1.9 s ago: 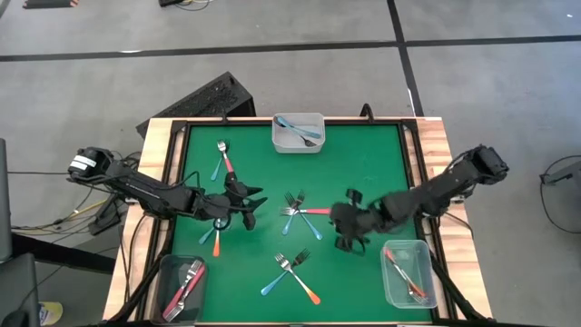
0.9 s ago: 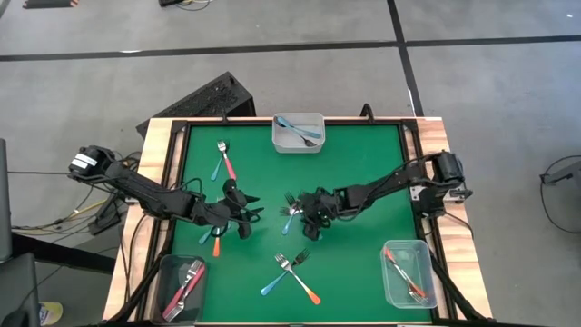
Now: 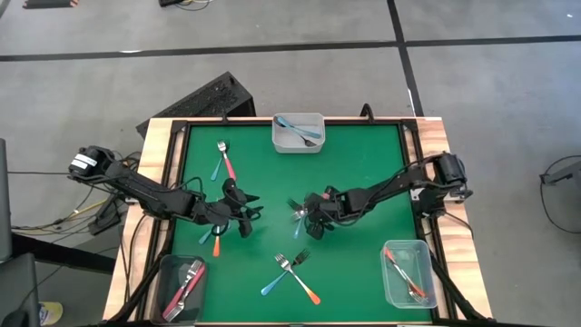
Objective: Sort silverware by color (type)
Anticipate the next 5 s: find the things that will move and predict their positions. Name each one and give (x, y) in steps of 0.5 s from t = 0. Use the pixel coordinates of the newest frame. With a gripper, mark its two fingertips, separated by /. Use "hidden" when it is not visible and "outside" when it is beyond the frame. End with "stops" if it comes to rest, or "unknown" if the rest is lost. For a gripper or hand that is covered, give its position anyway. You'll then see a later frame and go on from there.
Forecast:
blue-handled fork: (310, 215) (322, 205) (316, 173) (307, 126) (302, 130) (297, 134) stops
pink-handled fork: (313, 204) (320, 207) (319, 208) (319, 208) (319, 208) (319, 208) (319, 208) (319, 208) (304, 204) (290, 200) (276, 195)
blue-handled fork: (302, 216) (307, 219) (314, 235) stops
robot's right gripper: (313, 216)/(314, 215) (323, 203)/(323, 203) (310, 167)/(310, 166) (302, 122)/(302, 121) (296, 125)/(297, 124) (297, 128)/(302, 121) (308, 182)/(308, 174) (312, 216)/(311, 208) (314, 213)/(314, 209) (289, 201)/(289, 201) (270, 193)/(270, 193)

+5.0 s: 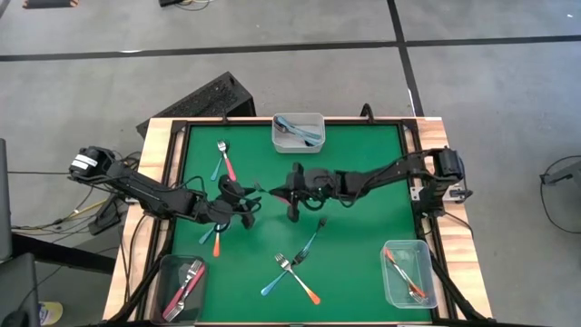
pink-handled fork: (276, 195) (257, 199) (249, 202) (250, 203) (250, 203) (251, 200) (248, 196) (253, 199) (254, 200) (251, 201) (236, 207)
robot's left gripper: (257, 190)/(261, 196) (267, 195)/(270, 203) (258, 197)/(260, 205) (251, 202)/(249, 210) (252, 203)/(249, 211) (256, 205)/(254, 208) (257, 197)/(257, 197) (249, 196)/(249, 196) (252, 196)/(253, 205) (252, 198)/(252, 202) (241, 201)/(241, 202)
robot's right gripper: (270, 193)/(270, 193) (270, 197)/(270, 197) (275, 195)/(275, 194) (279, 203)/(279, 200) (279, 203)/(280, 200) (279, 206)/(280, 202) (280, 208)/(280, 205) (279, 203)/(280, 200) (280, 209)/(281, 206) stops

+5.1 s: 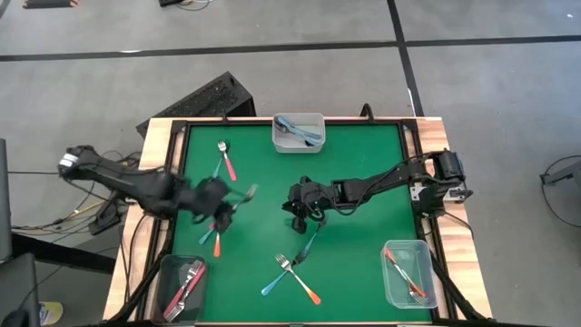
pink-handled fork: (233, 208) (203, 250) (189, 276) (194, 281) (194, 285) (194, 287) (192, 286) (190, 285) (186, 288) (182, 293) (182, 296)
robot's left gripper: (235, 208)/(235, 209) (205, 253)/(206, 254) (191, 278)/(192, 279) (186, 277)/(190, 283) (201, 281)/(201, 293) (199, 281)/(198, 292) (200, 283)/(199, 290) (194, 282)/(195, 284) (184, 281)/(185, 283) (181, 280)/(184, 284) (195, 248)/(202, 256)

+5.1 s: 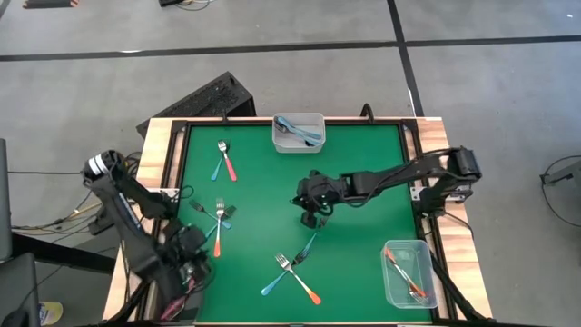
blue-handled fork: (315, 235) (315, 235) (315, 235) (315, 235) (315, 235) (315, 235) (315, 235) (314, 236) (310, 237) (307, 230) (300, 220)
robot's left gripper: (202, 240)/(208, 249) (219, 188)/(225, 195) (219, 165)/(227, 167) (225, 165)/(233, 167) (228, 165)/(236, 166) (236, 164)/(244, 167) (254, 169)/(260, 175) (262, 172)/(267, 178) (264, 178)/(268, 184) (274, 184)/(277, 192) (296, 199)/(297, 208)
robot's right gripper: (290, 204)/(291, 201) (317, 190)/(318, 186) (323, 188)/(325, 185) (322, 188)/(324, 185) (322, 189)/(324, 186) (322, 206)/(324, 203) (326, 219)/(332, 210) (325, 218)/(328, 214) (317, 220)/(318, 218) (311, 205)/(311, 205) (306, 201)/(306, 201)

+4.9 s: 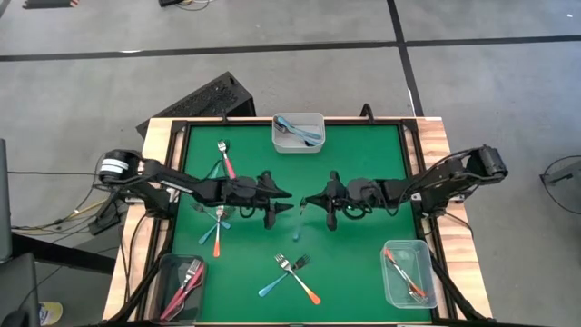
blue-handled fork: (300, 220) (302, 222) (303, 218) (304, 213) (305, 208) (306, 193) (308, 165) (304, 135) (301, 135) (297, 137) (296, 138)
robot's left gripper: (292, 197)/(293, 205) (306, 201)/(307, 210) (305, 206)/(305, 206) (303, 193)/(303, 193) (303, 192)/(303, 192) (303, 192)/(303, 192) (286, 177)/(288, 181) (275, 180)/(278, 186) (272, 183)/(275, 189) (272, 185)/(275, 190) (269, 196)/(271, 202)
robot's right gripper: (306, 200)/(306, 200) (307, 203)/(307, 203) (307, 204)/(307, 203) (309, 196)/(312, 188) (303, 203)/(305, 196) (303, 202)/(303, 202) (305, 184)/(305, 184) (303, 134)/(303, 134) (297, 131)/(298, 130) (299, 135)/(303, 128) (293, 180)/(295, 173)

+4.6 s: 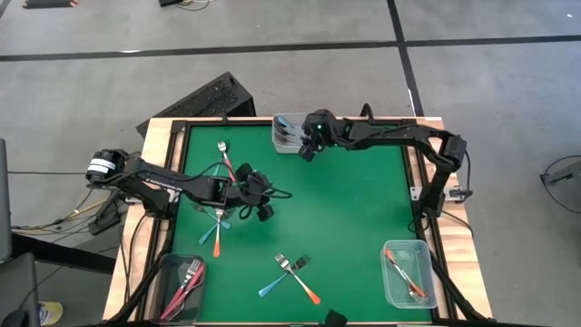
blue-handled fork: (284, 275) (284, 275) (284, 275) (284, 275) (284, 275) (283, 275) (287, 278) (297, 238) (305, 225) (305, 221) (306, 217)
orange-handled fork: (298, 279) (298, 279) (298, 279) (298, 279) (298, 279) (298, 279) (303, 283) (294, 266) (275, 263) stops
robot's left gripper: (272, 185)/(275, 191) (269, 199)/(271, 205) (269, 208)/(271, 214) (276, 227)/(277, 233) (277, 246)/(277, 252) (278, 244)/(278, 250) (279, 241)/(279, 247) (282, 231)/(283, 237) (291, 225)/(292, 232) (292, 224)/(293, 230) (292, 219)/(293, 225)
robot's right gripper: (300, 138)/(305, 131) (291, 189)/(293, 182) (298, 220)/(299, 213) (305, 238)/(307, 231) (310, 254)/(312, 247) (303, 260)/(305, 252) (305, 262)/(305, 261) (313, 226)/(313, 226) (317, 219)/(317, 218) (316, 213)/(316, 212) (319, 205)/(320, 204)

